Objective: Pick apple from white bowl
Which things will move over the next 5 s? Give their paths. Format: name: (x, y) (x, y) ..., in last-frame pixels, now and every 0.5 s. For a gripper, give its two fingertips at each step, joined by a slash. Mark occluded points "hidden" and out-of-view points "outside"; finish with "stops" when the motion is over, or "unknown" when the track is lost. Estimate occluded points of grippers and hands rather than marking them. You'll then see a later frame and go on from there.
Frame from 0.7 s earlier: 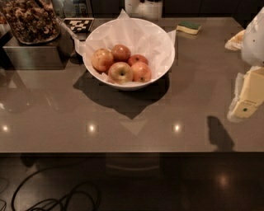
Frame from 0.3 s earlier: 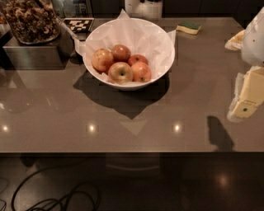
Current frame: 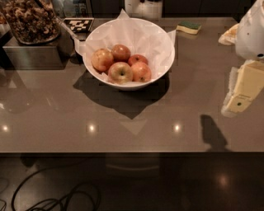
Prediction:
robot gripper with cream fingers: (227, 113)/(221, 40) (197, 97)/(188, 31) (178, 89)/(165, 25) (165, 83)/(151, 21) (153, 68)/(142, 16) (141, 54)/(133, 11) (136, 47)/(132, 7) (131, 47)/(127, 4) (119, 49)/(114, 8) (105, 52)/(99, 17) (101, 53)/(97, 24)

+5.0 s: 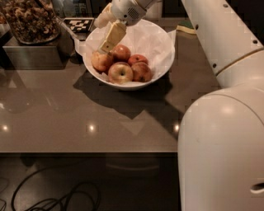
yellow-red apple: (102, 60) (102, 60) (102, 60) (102, 60) (102, 60) (102, 60) (102, 60) (102, 60) (103, 60) (102, 59) (102, 50)
robot gripper with cream fingers: (101, 53)/(97, 24) (102, 57)/(98, 28) (102, 60)/(99, 32) (102, 63)/(99, 35) (101, 64)/(98, 37) (99, 67)/(97, 41) (99, 69)/(97, 45) (99, 70)/(97, 49) (99, 71)/(98, 51) (99, 70)/(98, 52) (100, 62)/(99, 42)

